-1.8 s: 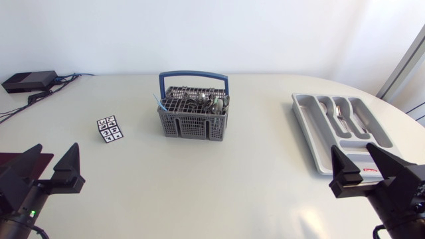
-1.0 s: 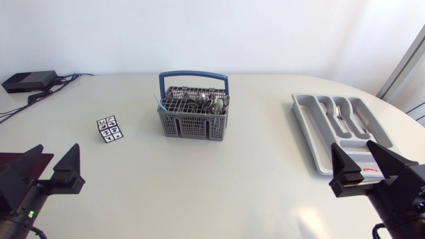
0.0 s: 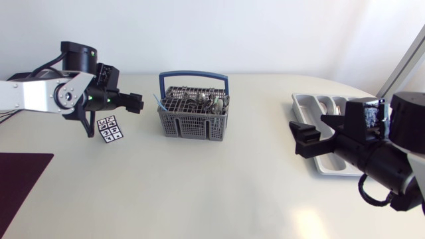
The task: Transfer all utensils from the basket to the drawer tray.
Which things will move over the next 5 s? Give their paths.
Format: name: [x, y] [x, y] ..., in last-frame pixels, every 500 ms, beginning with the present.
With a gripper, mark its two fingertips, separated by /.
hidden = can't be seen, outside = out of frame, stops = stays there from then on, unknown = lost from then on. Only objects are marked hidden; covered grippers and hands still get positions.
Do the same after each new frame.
grey cutlery basket with blue handle: [194, 110] [193, 110] [193, 111] [193, 118] [194, 136] [195, 147] [195, 147] [195, 147] [195, 145] stops
light blue stick: [169, 112] [169, 113] [169, 113] [168, 121] [164, 139] [162, 149] stops
light blue stick: [174, 116] [173, 116] [172, 116] [171, 124] [168, 143] [166, 154] stops
robot's left gripper: [118, 96]/[142, 101] [146, 87]/[162, 93] [163, 79]/[171, 84] [162, 86]/[165, 87] [155, 107]/[158, 109] [132, 81]/[153, 94] [117, 111]/[134, 123] [146, 135]/[155, 144] [150, 144]/[159, 154] [148, 140]/[158, 152] [128, 125]/[143, 139]
robot's right gripper: [288, 125]/[321, 119] [273, 134]/[303, 126] [269, 136]/[299, 128] [269, 135]/[299, 127] [267, 136]/[296, 127] [261, 142]/[291, 131] [252, 160]/[278, 146] [242, 159]/[252, 153] [242, 146]/[251, 142] [240, 147]/[249, 142] [241, 149]/[263, 137]

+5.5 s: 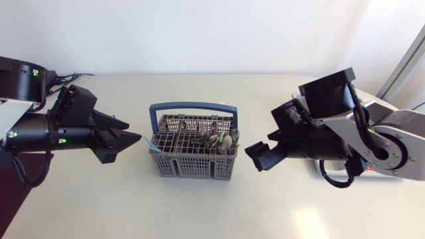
light blue stick: [161, 151] [162, 151] [162, 151] [162, 151] [157, 143] [143, 107] [163, 115] [184, 123] [200, 129] [203, 128] [220, 130]
robot's left gripper: [129, 126]/[142, 138] [141, 131]/[149, 139] [150, 136]/[153, 140] [153, 137]/[153, 137] [150, 116]/[150, 116] [128, 75]/[128, 75] [164, 80]/[164, 81] [186, 91]/[186, 91] [188, 91]/[188, 91] [188, 90]/[191, 91] outside
robot's right gripper: [244, 153]/[269, 139] [245, 155]/[270, 140] [244, 156]/[269, 140] [242, 157]/[267, 141] [240, 160]/[265, 143] [238, 159]/[264, 140] [212, 148]/[239, 120] [196, 151]/[217, 125] [199, 144]/[208, 134] [201, 147]/[202, 146] [227, 131]/[228, 130]

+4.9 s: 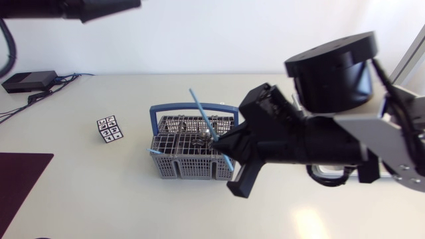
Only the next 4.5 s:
light blue stick: [211, 129] [254, 135] [296, 140] [322, 143] [322, 143] [323, 143] [323, 143] hidden hidden [323, 143]
light blue stick: [169, 156] [169, 156] [169, 156] [169, 156] [169, 156] [169, 156] [162, 149] [156, 130] [158, 112] [185, 120]
robot's left gripper: [143, 3]/outside [121, 74]/[139, 85] [122, 128]/[134, 152] [138, 142]/[148, 168] [152, 138]/[160, 152] [158, 149]/[159, 151] [153, 129]/[153, 130] [154, 113]/[155, 114] [147, 79]/[147, 79] [183, 99]/[183, 100]
robot's right gripper: [213, 147]/[213, 147] [313, 105]/[314, 105] [325, 135]/[326, 135] [310, 136]/[329, 137] [287, 135]/[310, 131] [275, 143]/[298, 137] [270, 146]/[293, 138] [256, 142]/[280, 131] [225, 149]/[248, 127] [200, 146]/[221, 122]

